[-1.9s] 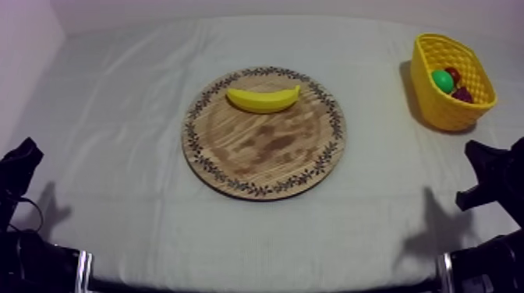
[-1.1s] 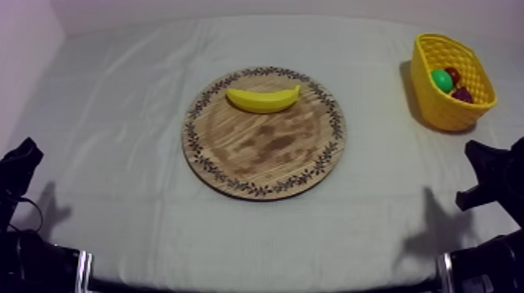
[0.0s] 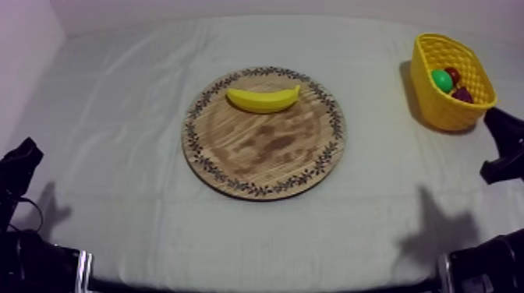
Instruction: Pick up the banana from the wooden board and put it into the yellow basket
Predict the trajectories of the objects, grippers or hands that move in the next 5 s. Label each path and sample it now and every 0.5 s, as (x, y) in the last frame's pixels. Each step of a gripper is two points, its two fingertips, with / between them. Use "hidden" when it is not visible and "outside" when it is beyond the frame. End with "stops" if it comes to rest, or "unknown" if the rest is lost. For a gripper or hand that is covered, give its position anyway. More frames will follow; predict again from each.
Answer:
robot's right gripper: (485, 115)/(486, 115) (478, 33)/(479, 33) (373, 46)/(374, 46) (307, 66)/(307, 66) (273, 47)/(274, 47) (286, 65)/(303, 42) (276, 84)/(296, 47) (257, 107)/(276, 72) (250, 123)/(269, 89) (253, 132)/(270, 101) (259, 127)/(266, 113)

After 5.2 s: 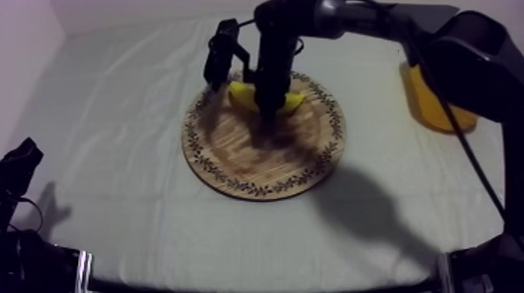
yellow banana: (266, 99) (324, 48) (387, 15) (439, 23) (452, 38) hidden hidden hidden hidden hidden hidden
robot's right gripper: (261, 121)/(268, 108) (291, 72)/(302, 60) (369, 13)/(385, 12) (424, 14)/(440, 19) (432, 42)/(449, 48) (431, 40)/(460, 51) (441, 33)/(455, 37) (474, 53)/(475, 53) (492, 82)/(492, 82) (485, 122)/(486, 122) (465, 144)/(466, 144)

